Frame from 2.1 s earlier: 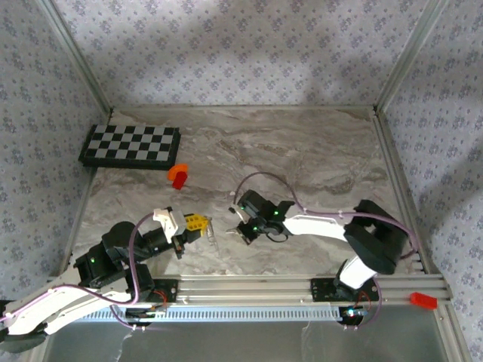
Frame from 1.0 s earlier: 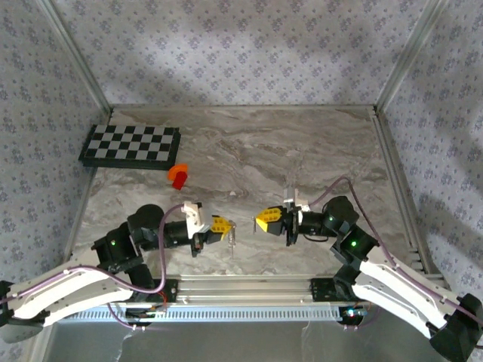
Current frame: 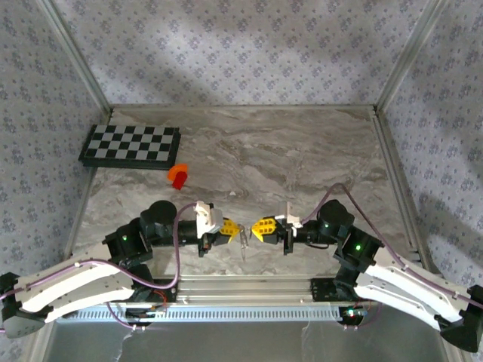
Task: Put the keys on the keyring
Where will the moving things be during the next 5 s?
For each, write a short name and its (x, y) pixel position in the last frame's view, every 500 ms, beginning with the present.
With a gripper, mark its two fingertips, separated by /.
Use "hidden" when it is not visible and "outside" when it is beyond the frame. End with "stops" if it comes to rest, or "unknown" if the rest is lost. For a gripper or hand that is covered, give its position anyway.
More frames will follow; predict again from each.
metal keyring: (242, 235) (241, 235) (239, 236) (241, 236) (242, 235) (243, 235) (243, 235) (240, 229) (238, 223) (234, 218) (228, 216)
robot's left gripper: (238, 229)/(238, 229) (238, 229)/(238, 230) (239, 230)/(239, 230) (239, 230)/(239, 230) (240, 229)/(240, 229) (240, 228)/(240, 228) (240, 228)/(240, 228) (241, 227)/(241, 228) (240, 226)/(240, 227) (231, 214)/(231, 215) (225, 210)/(225, 210)

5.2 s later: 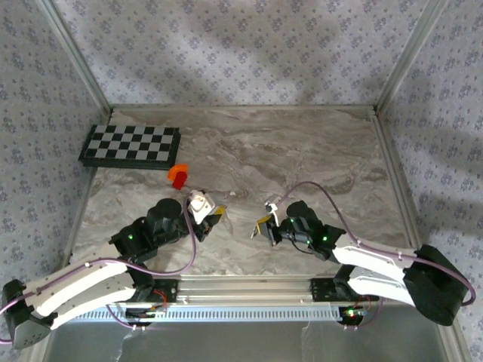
key with black tag: (254, 232) (257, 238) (259, 244) (260, 244) (262, 244) (264, 244) (264, 244) (271, 247) stops
robot's right gripper: (257, 224)/(257, 224) (260, 233)/(261, 233) (260, 238)/(263, 236) (258, 230)/(265, 228) (258, 238)/(262, 237) (261, 239)/(262, 238) (262, 239)/(263, 239) (270, 241)/(270, 241) (267, 243)/(272, 241) (267, 241)/(277, 238) (267, 243)/(272, 242)

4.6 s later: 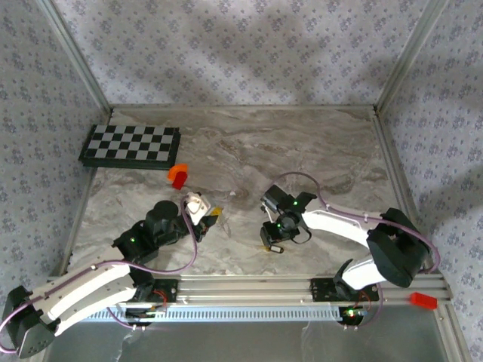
robot's right gripper: (266, 241)/(276, 239) (268, 244)/(272, 242) (272, 240)/(272, 240) (268, 237)/(269, 237) (267, 235)/(267, 234) (265, 233)/(276, 227) (261, 236)/(270, 233) (263, 238)/(268, 236) (266, 237)/(266, 237) (274, 239)/(274, 239) (275, 243)/(275, 243)

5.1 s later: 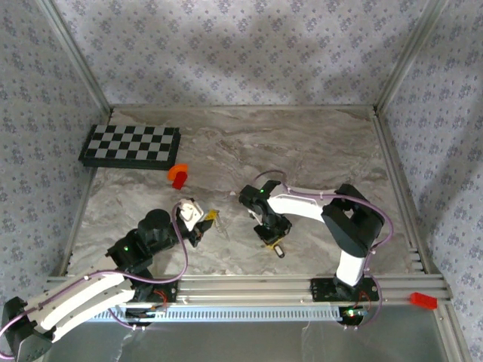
metal keyring: (218, 222) (217, 222) (217, 222) (218, 222) (220, 221) (226, 222) (232, 223) (234, 225) (233, 227) stops
key with black tag: (275, 250) (275, 250) (275, 250) (275, 250) (273, 248) (266, 241) (258, 233) (253, 229) (250, 229) (246, 228) (243, 228)
robot's left gripper: (214, 213)/(215, 213) (215, 213)/(215, 213) (215, 213)/(215, 213) (215, 213)/(215, 213) (215, 214)/(216, 214) (222, 216)/(222, 216) (228, 216)/(228, 216) (231, 218)/(231, 218) (228, 223)/(228, 223) (229, 226)/(229, 226) (231, 226)/(231, 227)
robot's right gripper: (274, 243)/(275, 242) (270, 239)/(279, 234) (273, 244)/(278, 242) (273, 242)/(276, 242) (271, 240)/(271, 239) (253, 223)/(253, 223) (254, 227)/(254, 226) (257, 221)/(257, 221) (254, 220)/(254, 219) (247, 224)/(247, 223) (243, 225)/(243, 224)

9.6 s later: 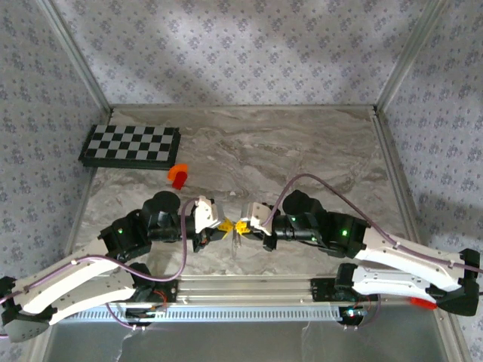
robot's right gripper: (237, 228)/(237, 227) (236, 229)/(236, 228) (236, 230)/(237, 229) (237, 229)/(237, 228) (238, 228)/(238, 227) (239, 228)/(240, 226) (256, 215)/(260, 203) (250, 225)/(251, 214) (243, 229)/(244, 222) (243, 225)/(244, 217) (243, 224)/(243, 219)

